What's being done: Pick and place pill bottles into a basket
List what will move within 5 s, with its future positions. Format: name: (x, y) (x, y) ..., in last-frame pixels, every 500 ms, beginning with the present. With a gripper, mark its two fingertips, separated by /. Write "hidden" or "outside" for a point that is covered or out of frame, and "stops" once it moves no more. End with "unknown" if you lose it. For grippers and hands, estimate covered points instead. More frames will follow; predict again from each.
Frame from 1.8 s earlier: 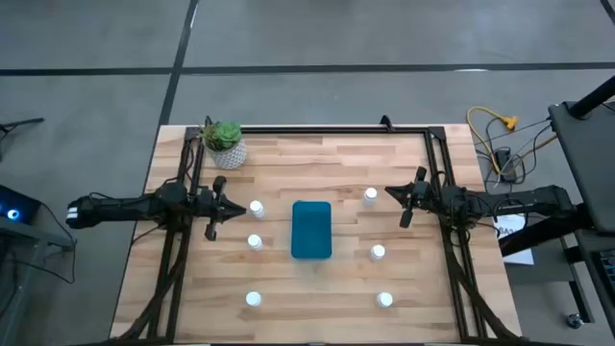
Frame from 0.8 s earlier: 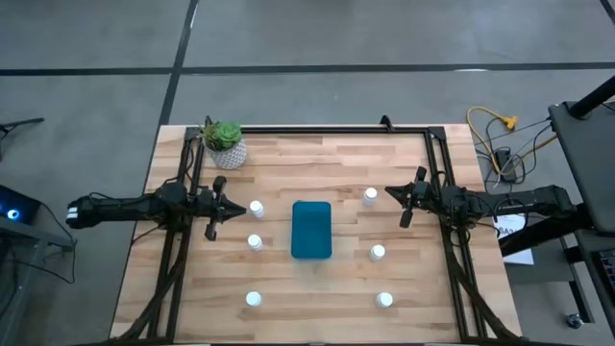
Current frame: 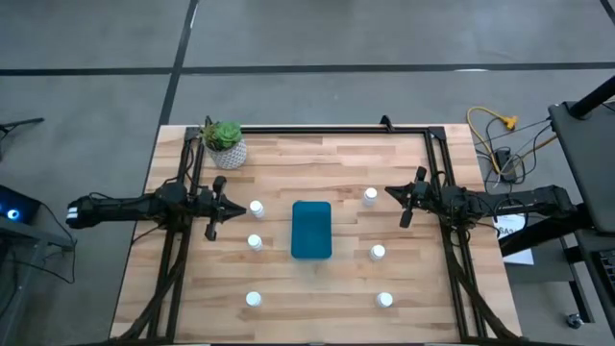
robot's left gripper: (247, 213)/(247, 214) (247, 213)/(247, 214) (247, 213)/(247, 214) (247, 212)/(247, 213) (246, 199)/(246, 200) (222, 174)/(222, 174) (209, 149)/(208, 149) (182, 139)/(181, 139) (235, 148)/(234, 149) (259, 159)/(258, 160) (262, 171)/(262, 172)
robot's right gripper: (385, 188)/(385, 188) (385, 188)/(385, 188) (385, 188)/(385, 188) (385, 185)/(385, 185) (391, 174)/(391, 174) (395, 168)/(395, 168) (443, 144)/(443, 144) (491, 124)/(491, 124) (443, 116)/(443, 116) (408, 126)/(408, 126) (389, 136)/(389, 136)

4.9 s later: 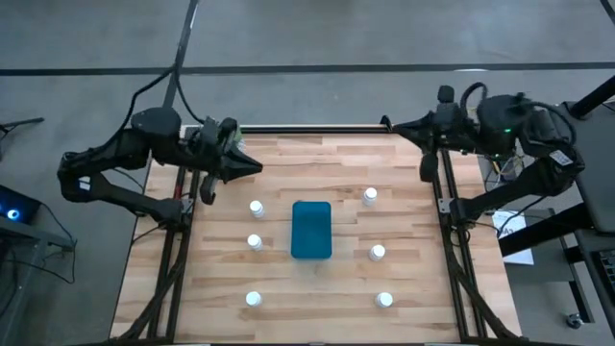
robot's left gripper: (262, 168)/(262, 168) (256, 182)/(256, 183) (264, 185)/(264, 186) stops
robot's right gripper: (391, 130)/(391, 130) (377, 146)/(377, 146) (382, 151)/(382, 151) (381, 163)/(381, 159) (379, 177)/(379, 162) (373, 185)/(373, 168) (371, 198)/(371, 184) stops

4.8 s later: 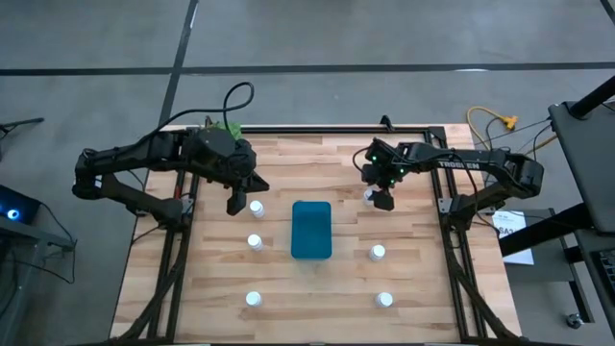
white pill bottle: (370, 197) (370, 197) (369, 197) (366, 194) (350, 169) (337, 140) (327, 120) (315, 138) (310, 176) (312, 199) (315, 209)
robot's left gripper: (268, 187)/(268, 188) (268, 187)/(268, 188) (268, 187)/(268, 188) (268, 188)/(268, 189) (268, 188)/(268, 189) (267, 187)/(267, 188) (245, 153)/(245, 153) (237, 126)/(237, 127) (247, 131)/(247, 132) (235, 127)/(235, 128) (237, 128)/(237, 129)
robot's right gripper: (368, 199)/(367, 186) (369, 201)/(368, 189) (368, 202)/(368, 192) (366, 200)/(366, 192) (348, 177)/(348, 168) (337, 145)/(337, 135) (327, 124)/(327, 113) (319, 144)/(317, 132) (308, 189)/(306, 178) (313, 205)/(312, 195) (318, 216)/(315, 207)

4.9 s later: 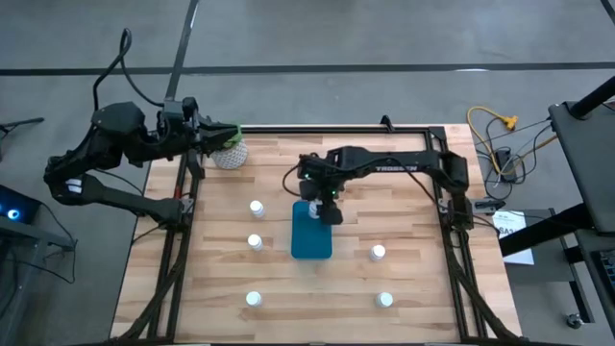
robot's right gripper: (317, 214)/(315, 204) (318, 216)/(316, 207) (320, 218)/(318, 209) (320, 219)/(318, 210) (320, 218)/(319, 209) (320, 220)/(318, 207) (321, 220)/(319, 207) (319, 212)/(317, 198) (336, 203)/(334, 188) (361, 220)/(355, 204) (377, 240)/(371, 225)

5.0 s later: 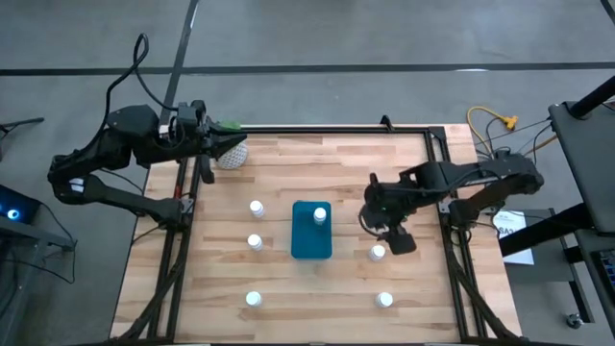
white pill bottle: (377, 253) (377, 253) (377, 253) (377, 253) (377, 253) (377, 253) (376, 252) (373, 250) (370, 247) (352, 230) (334, 218)
robot's right gripper: (377, 240)/(371, 225) (383, 253)/(378, 239) (380, 258)/(376, 244) (379, 258)/(375, 244) (378, 258)/(374, 245) (376, 258)/(372, 244) (375, 264)/(371, 252) (374, 263)/(371, 254) (364, 253)/(361, 243) (348, 228)/(346, 218) (330, 223)/(328, 213)

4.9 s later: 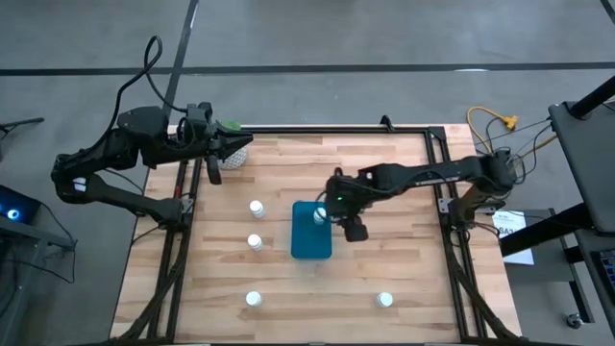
white pill bottle: (337, 217) (323, 223) (315, 227) (314, 230) (316, 229) (317, 229) (319, 230) (319, 231) (319, 231) hidden hidden
robot's right gripper: (337, 224)/(335, 214) (319, 229)/(316, 219) (314, 236)/(311, 226) (312, 237)/(309, 227) (313, 234)/(311, 225) (316, 234)/(314, 224) (318, 235)/(316, 226) (317, 237)/(315, 227) (319, 238)/(317, 227) (317, 239)/(315, 225) (312, 236)/(309, 220)

